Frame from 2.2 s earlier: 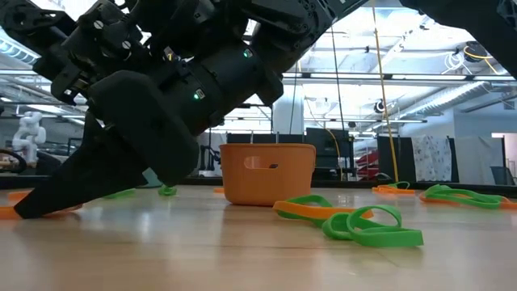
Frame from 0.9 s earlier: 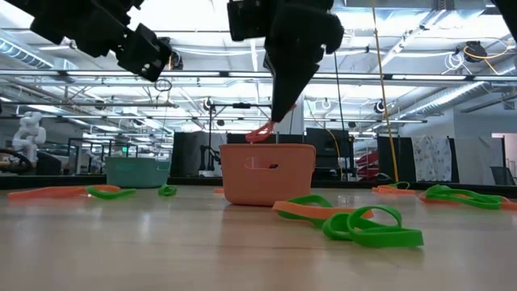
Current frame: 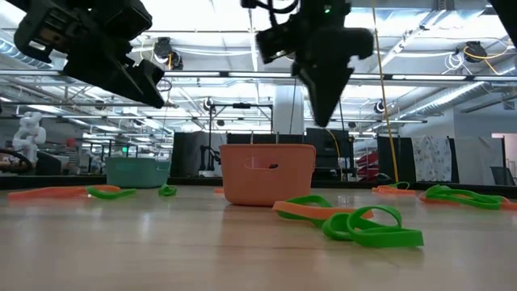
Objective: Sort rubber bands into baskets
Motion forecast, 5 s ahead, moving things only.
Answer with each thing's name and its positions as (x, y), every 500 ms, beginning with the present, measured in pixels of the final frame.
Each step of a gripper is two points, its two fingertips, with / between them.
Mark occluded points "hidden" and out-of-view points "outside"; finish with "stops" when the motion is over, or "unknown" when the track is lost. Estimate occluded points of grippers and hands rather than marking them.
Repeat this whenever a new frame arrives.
orange rubber band: (444, 199) (444, 199) (444, 199) (444, 199) (439, 193) (413, 162) (388, 130) (338, 106) (287, 95) (280, 117) (271, 136)
robot's left gripper: (161, 105)/(139, 98) (154, 118)/(134, 113) (170, 111)/(154, 106) (178, 100)/(163, 95) (178, 100)/(162, 96) (178, 100)/(162, 96) (178, 100)/(162, 96) (178, 100)/(162, 96) (188, 92)/(175, 91) (184, 92)/(178, 90) (181, 91)/(174, 86)
robot's right gripper: (323, 125)/(320, 124) (369, 84)/(366, 87) (427, 133)/(423, 134) (447, 181)/(443, 179) (451, 192)/(447, 191) (452, 200)/(452, 200) (404, 143)/(404, 143) (327, 83)/(327, 83) (282, 92)/(282, 92) (267, 117)/(267, 117) (270, 128)/(270, 129)

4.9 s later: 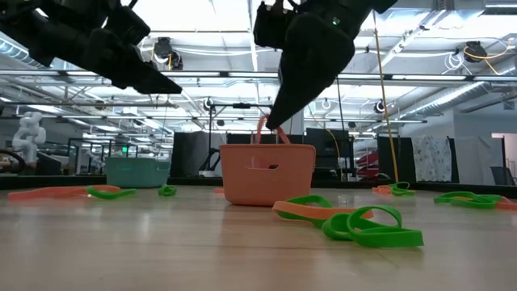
orange rubber band: (78, 192) (78, 192) (78, 192) (78, 192) (78, 192) (109, 177) (162, 152) (185, 102) (194, 89) (204, 84) (216, 90)
green rubber band: (111, 193) (111, 193) (111, 193) (111, 193) (111, 193) (124, 194) (147, 194) stops
robot's left gripper: (181, 90)/(174, 86) (180, 92)/(174, 87) (172, 97)/(160, 88) (133, 141)/(127, 133) (110, 189)/(104, 187) (119, 187)/(119, 186) (178, 140)/(177, 140) (202, 94)/(202, 94) (216, 69)/(216, 69) (217, 63)/(217, 63) (215, 79)/(213, 74)
robot's right gripper: (269, 127)/(269, 127) (274, 134)/(275, 134) (249, 97)/(251, 100) (249, 97)/(251, 100) (250, 98)/(251, 100) (254, 99)/(255, 102) (231, 80)/(234, 85) (214, 63)/(221, 72) (203, 73)/(220, 90) (204, 80)/(216, 89) (220, 93)/(220, 93)

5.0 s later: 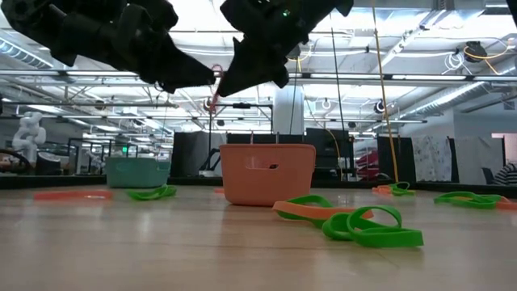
orange rubber band: (216, 90) (247, 117) (267, 133) hidden hidden hidden hidden hidden hidden hidden hidden
orange rubber band: hidden hidden hidden hidden hidden hidden hidden hidden hidden (26, 11) (61, 9)
robot's left gripper: (215, 79)/(213, 74) (198, 115)/(188, 109) (98, 127)/(66, 93) outside outside outside outside outside outside (78, 7)/(78, 6) outside
robot's right gripper: (220, 93)/(220, 93) (279, 122)/(279, 122) (276, 134)/(277, 135) (273, 133)/(276, 135) (263, 124)/(269, 130) (269, 113)/(277, 123) (244, 91)/(253, 104) (213, 79)/(223, 94) (158, 37)/(172, 62) (99, 24)/(118, 55) outside/(99, 27)

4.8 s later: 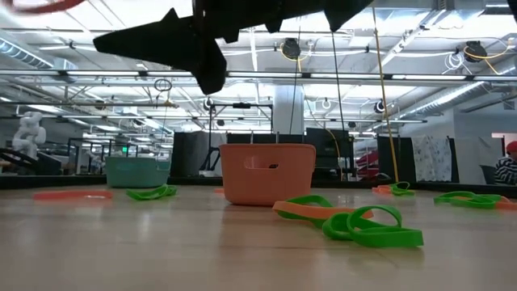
orange rubber band: (44, 3) (85, 17) (78, 17) (72, 17) (84, 17) (102, 35) (176, 92) (288, 141) (295, 147) hidden hidden
robot's left gripper: outside (121, 8)/(121, 7) (120, 10)/(119, 9) (120, 10)/(119, 9) (129, 14)/(128, 13) (130, 15)/(129, 14) (113, 38)/(99, 33) (93, 99)/(84, 109) (160, 90)/(152, 80) (165, 49)/(148, 33) (166, 41)/(149, 27)
robot's right gripper: outside/(101, 41) outside/(100, 29) (107, 49)/(107, 51) (86, 8)/(99, 38) outside/(96, 26) (92, 15)/(96, 24) (152, 66)/(152, 66) (284, 139)/(284, 139) (282, 141)/(283, 142) (283, 140)/(288, 145) (309, 118)/(315, 128)

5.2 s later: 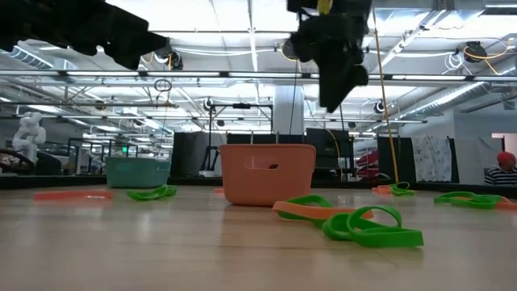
orange rubber band: (390, 190) (390, 190) (390, 190) (390, 190) (390, 190) (390, 190) (390, 190) (390, 188) (387, 177) (332, 131) (285, 121)
robot's right gripper: (322, 108)/(328, 113) (368, 153)/(377, 151) (382, 191)/(393, 190) (384, 196)/(390, 196) (371, 175)/(371, 175) (364, 163)/(366, 164) (371, 187)/(383, 186) (380, 196)/(382, 196) (382, 166)/(382, 166) (327, 110)/(328, 110) (277, 89)/(277, 89)

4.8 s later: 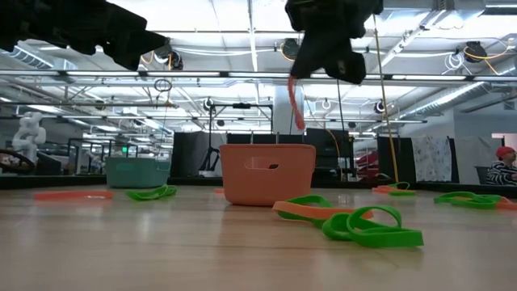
orange rubber band: (296, 103) (270, 150) hidden hidden hidden hidden hidden hidden hidden hidden hidden
robot's left gripper: (164, 39)/(144, 23) (164, 39)/(144, 23) (164, 39)/(144, 23) (167, 42)/(149, 26) (165, 53)/(147, 41) (175, 62)/(159, 51) (176, 63)/(161, 52) (174, 67)/(160, 57) (175, 67)/(160, 57) (170, 100)/(161, 97) (168, 112)/(158, 107)
robot's right gripper: (295, 78)/(295, 78) (271, 126)/(273, 128) (280, 119)/(290, 133) (251, 106)/(259, 113) (258, 158)/(267, 160) (273, 191)/(283, 190) (277, 186)/(277, 186) (266, 129)/(266, 129) (269, 113)/(269, 113) (284, 127)/(285, 127) (276, 121)/(280, 125)

